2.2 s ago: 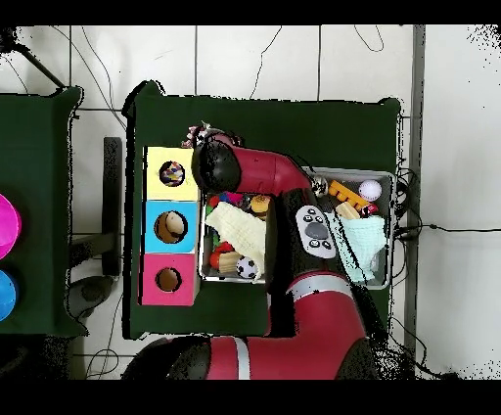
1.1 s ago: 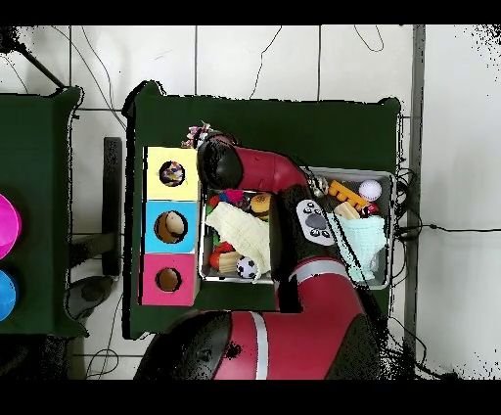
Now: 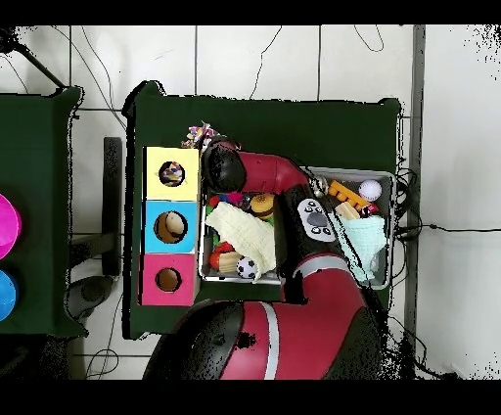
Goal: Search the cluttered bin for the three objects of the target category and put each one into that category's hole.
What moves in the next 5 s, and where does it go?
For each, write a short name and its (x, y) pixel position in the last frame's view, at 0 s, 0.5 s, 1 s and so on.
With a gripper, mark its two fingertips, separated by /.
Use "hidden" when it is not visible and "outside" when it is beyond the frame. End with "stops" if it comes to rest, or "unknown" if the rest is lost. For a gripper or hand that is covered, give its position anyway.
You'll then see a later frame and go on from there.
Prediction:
gripper: (212, 137)/(226, 140) (214, 140)/(225, 142) (219, 139)/(219, 139) (212, 137)/(225, 140) (211, 137)/(225, 140) (212, 137)/(226, 139) (218, 137)/(219, 137) (219, 137)/(219, 137) (216, 131)/(216, 131) (205, 124)/(213, 125) (200, 127)/(216, 129)

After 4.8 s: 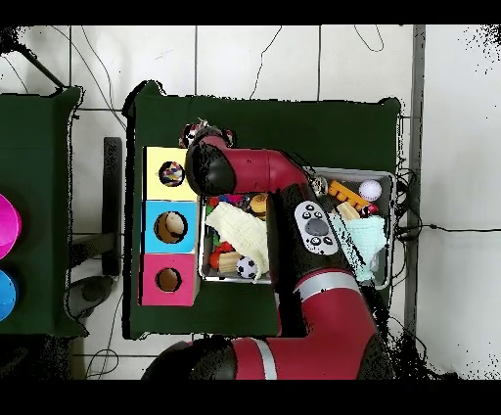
gripper: (200, 124)/(216, 126) (200, 133)/(215, 136) (198, 140)/(212, 147) (215, 143)/(227, 153) (268, 140)/(278, 151) (292, 144)/(300, 156) (285, 148)/(293, 160) (281, 146)/(289, 159) (277, 143)/(284, 155) (268, 140)/(275, 153) (265, 140)/(272, 152)

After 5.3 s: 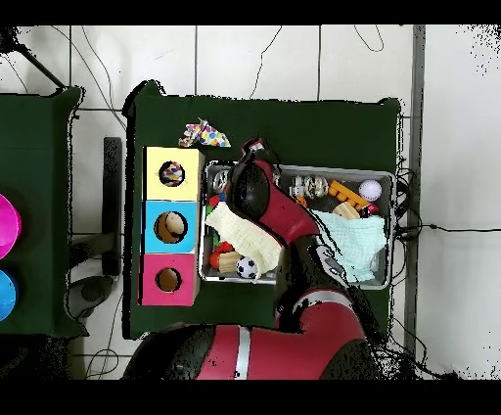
gripper: (264, 138)/(271, 151) (255, 137)/(262, 149) (251, 136)/(257, 149) (252, 136)/(258, 149) (249, 134)/(255, 147) (245, 130)/(251, 143) (245, 129)/(251, 142) (239, 129)/(245, 143) (230, 129)/(235, 143) (233, 128)/(238, 142) (248, 128)/(252, 142)

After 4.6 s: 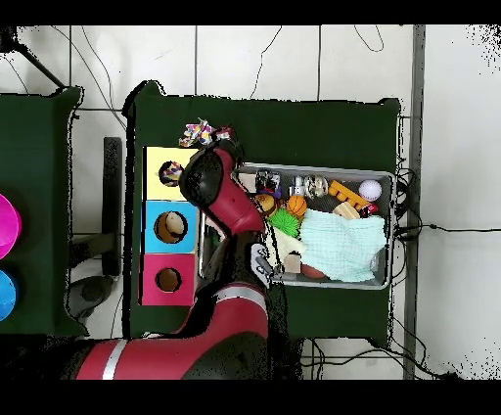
gripper: (237, 128)/(242, 142) (248, 129)/(253, 142) (247, 131)/(252, 145) (241, 133)/(246, 146) (236, 129)/(240, 143) (235, 127)/(239, 141) (230, 126)/(234, 140) (231, 126)/(235, 140) (233, 127)/(237, 141) (237, 131)/(240, 145) (232, 131)/(235, 145)

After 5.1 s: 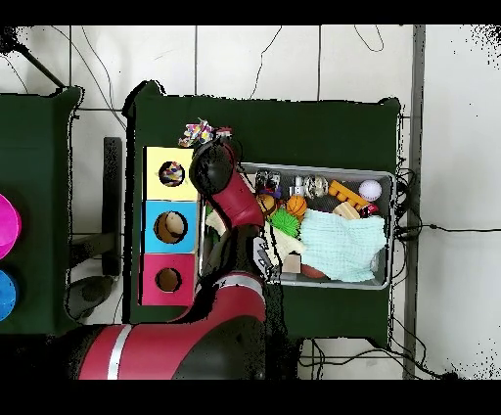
gripper: (231, 131)/(234, 145) (222, 130)/(226, 144) (220, 129)/(224, 143) (219, 126)/(223, 140) (219, 129)/(222, 143) (220, 129)/(222, 144) (220, 133)/(221, 137) (225, 134)/(225, 134) (229, 127)/(231, 141) (228, 127)/(230, 141) (221, 128)/(224, 142)

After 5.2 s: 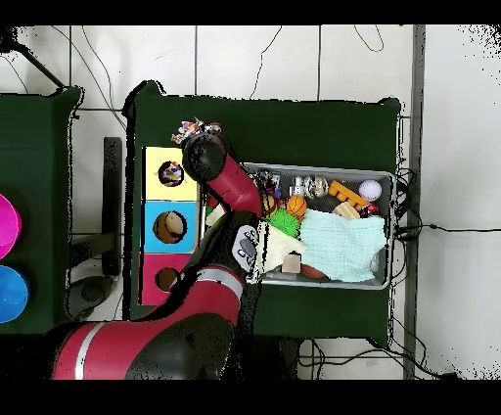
crumpled polka-dot paper: (193, 132) (192, 132) (192, 132) (192, 132) (192, 132) (192, 132) (192, 132) (191, 131) (186, 128) (182, 122) (181, 120)
blue plastic bowl: (9, 294) (11, 292) (3, 290) (1, 301) hidden hidden hidden hidden hidden hidden hidden
gripper: (217, 130)/(220, 144) (219, 130)/(222, 145) (220, 132)/(222, 143) (221, 138)/(221, 138) (222, 133)/(224, 145) (224, 132)/(225, 147) (226, 136)/(228, 151) (221, 138)/(223, 152) (212, 136)/(214, 150) (209, 135)/(210, 139) (209, 134)/(209, 134)

